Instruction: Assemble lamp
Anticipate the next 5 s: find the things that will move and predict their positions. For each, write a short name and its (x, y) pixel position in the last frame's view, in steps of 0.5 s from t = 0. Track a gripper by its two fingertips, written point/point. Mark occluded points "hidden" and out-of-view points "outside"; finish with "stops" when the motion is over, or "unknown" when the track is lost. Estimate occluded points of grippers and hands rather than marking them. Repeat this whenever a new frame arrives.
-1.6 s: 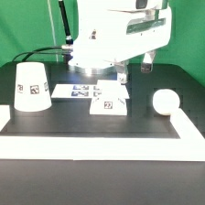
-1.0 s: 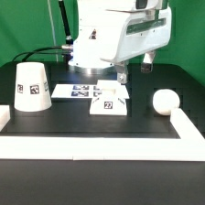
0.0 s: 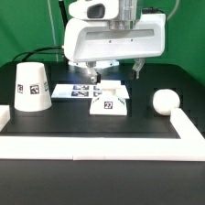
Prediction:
white lamp base: (109, 100) (109, 100) (109, 100) (109, 100) (109, 100) (109, 100) (109, 100) (108, 100) (109, 101) (116, 108) (127, 117)
gripper: (99, 82)/(130, 78) (98, 81)/(131, 80) (94, 79)/(126, 80) (94, 80)/(126, 80) (95, 81)/(125, 81) (93, 87)/(124, 87) (96, 89)/(121, 89) (97, 89)/(120, 89) (99, 90)/(122, 90) (104, 98)/(129, 97) (113, 107)/(140, 106)

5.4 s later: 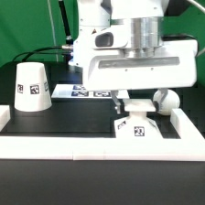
white lamp base: (139, 124) (158, 127) (161, 128) stops
gripper: (125, 112)/(154, 111) (145, 117)/(175, 115) (148, 118)/(178, 116) (140, 108)/(176, 105) (140, 94)/(174, 92) (156, 90)/(189, 88) (157, 90)/(190, 88) (155, 90)/(187, 89) (154, 91)/(185, 89) (153, 95)/(184, 94) (151, 98)/(181, 97)

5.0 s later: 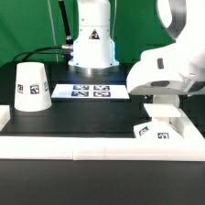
white light bulb: (166, 102) (166, 102) hidden hidden (160, 98) (159, 86) (157, 75) (158, 79) (155, 69) (153, 69) (156, 70)
gripper: (151, 98)/(181, 97) (149, 101)/(179, 100) (147, 104)/(176, 104) (149, 105)/(173, 105) (146, 98)/(170, 97) (142, 77)/(167, 75) (143, 81)/(169, 79) (143, 83)/(170, 80) (140, 70)/(168, 68) (139, 69)/(167, 67) (144, 68)/(170, 67)

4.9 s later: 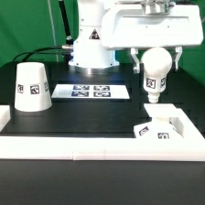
white light bulb: (156, 71) (158, 63) (159, 58) (160, 57) (167, 63) (169, 69) (167, 74) (165, 79) (165, 80) (163, 80) (162, 81)
gripper: (143, 71)/(170, 69) (145, 63)/(171, 62) (146, 58)/(172, 58) (147, 55)/(173, 56) (152, 59)/(178, 60) (155, 68)/(182, 68) (154, 74)/(180, 73) (153, 79)/(179, 78) (153, 78)/(179, 79) (149, 78)/(179, 79) (150, 67)/(182, 69)

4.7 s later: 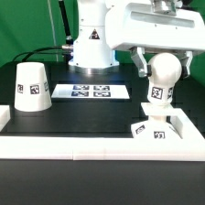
gripper: (150, 75)/(180, 76) (148, 63)/(180, 65) (145, 63)/(177, 65) (148, 69)/(180, 66) (149, 73)/(180, 68) (144, 74)/(176, 70) (148, 74)/(174, 71) (148, 73)/(180, 72) (149, 72)/(182, 73) (151, 72)/(180, 75) (151, 71)/(181, 76)

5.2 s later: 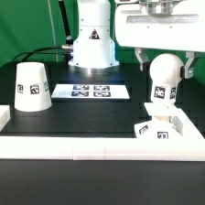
gripper: (150, 71)/(184, 76) (149, 73)/(188, 74) (148, 75)/(187, 73) (151, 76)/(183, 71) (157, 80)/(175, 74) (162, 81)/(170, 73) (163, 82)/(167, 74) (160, 81)/(166, 75) (152, 80)/(173, 76) (149, 79)/(179, 77) (149, 77)/(182, 79)

